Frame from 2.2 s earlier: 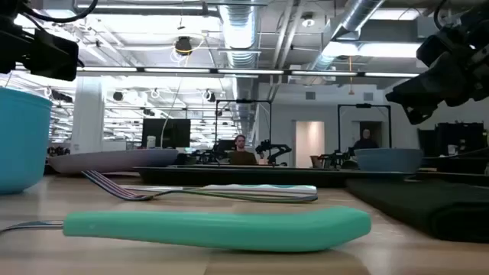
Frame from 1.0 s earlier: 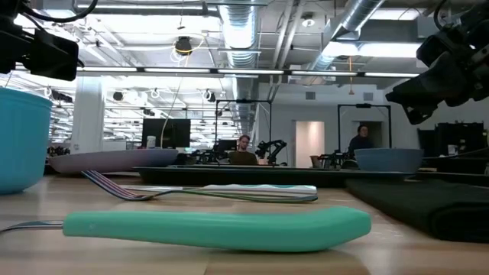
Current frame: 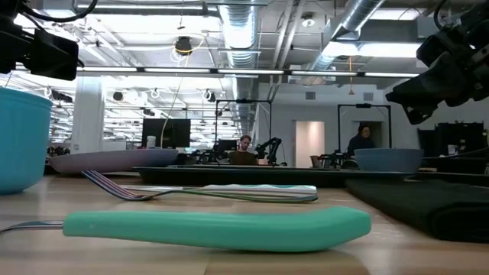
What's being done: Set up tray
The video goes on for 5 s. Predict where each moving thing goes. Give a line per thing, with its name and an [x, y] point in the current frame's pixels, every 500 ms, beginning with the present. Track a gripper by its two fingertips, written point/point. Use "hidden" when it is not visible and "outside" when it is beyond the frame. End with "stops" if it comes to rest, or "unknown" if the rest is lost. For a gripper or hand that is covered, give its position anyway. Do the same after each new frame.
robot's left gripper: [63, 60]/[28, 53] [63, 60]/[28, 53] [64, 60]/[28, 53] [63, 60]/[28, 53] [63, 60]/[28, 53] [66, 56]/[31, 46] [52, 33]/[10, 11] [40, 61]/outside outside outside outside
robot's right gripper: [394, 93]/[389, 98] [394, 93]/[389, 97] [394, 93]/[389, 98] [394, 93]/[389, 97] [394, 96]/[388, 98] [387, 95]/[382, 97] [383, 41]/[378, 47] [379, 29]/[376, 34] stops

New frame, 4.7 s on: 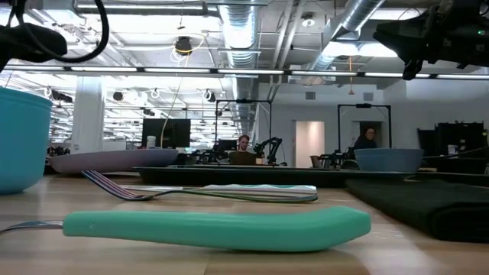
blue mug: [12, 141] [12, 141] [12, 141] [4, 141] [41, 77] [147, 47] [197, 78] [208, 110] [203, 126] [208, 142] [203, 146]
robot's left gripper: outside outside outside outside outside [139, 38]/[139, 38] [192, 73]/[192, 73] [216, 104]/[216, 104] [205, 119]/[205, 119] [211, 137]/[212, 137] [204, 147]/[204, 147]

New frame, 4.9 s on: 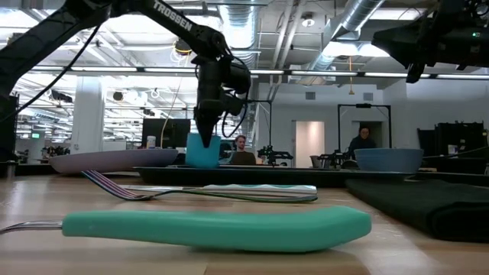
blue mug: [204, 151] [200, 125] [197, 99] [197, 85] [207, 112] [208, 127] [206, 137] [202, 144] [199, 149] stops
robot's left gripper: [204, 146]/[204, 146] [206, 129]/[206, 129] [201, 115]/[201, 115] [195, 69]/[195, 69] [206, 110]/[206, 110] [205, 120]/[205, 120] [203, 129]/[203, 129] [199, 135]/[199, 135] [195, 145]/[195, 145] stops

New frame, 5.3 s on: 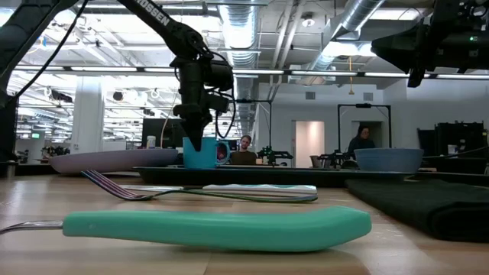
robot's left gripper: [197, 151]/[197, 151] [195, 151]/[195, 151] [195, 151]/[194, 151] [196, 151]/[193, 151] [197, 140]/[195, 140] [193, 85]/[192, 81] [134, 45]/[130, 38] [92, 88]/[84, 85] [94, 109]/[84, 108] [105, 119]/[107, 118] [108, 127]/[105, 127]

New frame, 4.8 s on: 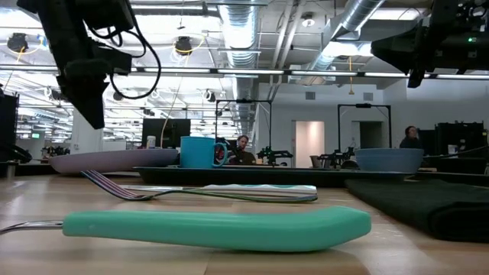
lilac plate: [113, 160] [113, 160] [113, 160] [113, 160] [113, 160] [113, 160] [113, 160] [111, 160] [110, 160] [108, 147] [123, 109]
robot's left gripper: [99, 128]/[100, 128] [130, 129]/[128, 128] [131, 146]/[131, 148] [128, 146]/[127, 149] [128, 145]/[127, 148] [124, 161]/[122, 165] [122, 162]/[121, 166] [118, 164]/[118, 165] [116, 164]/[116, 165] [114, 145]/[114, 145] [120, 93]/[120, 93]

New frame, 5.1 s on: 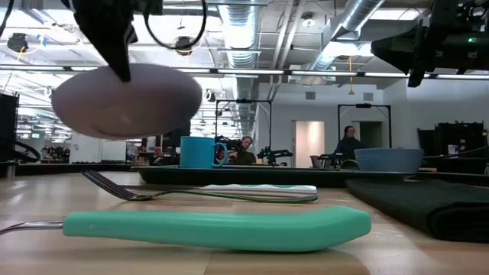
lilac plate: [127, 101] [170, 83] [233, 79] [253, 121] [248, 135] [242, 139] [240, 142] [234, 149] [232, 151] [234, 160] [235, 165]
robot's left gripper: [126, 83]/[126, 83] [124, 72]/[124, 72] [163, 83]/[163, 83] [198, 119]/[198, 119] [192, 136]/[192, 136] [191, 145]/[191, 145] [189, 147]/[189, 147] [182, 159]/[182, 159] stops

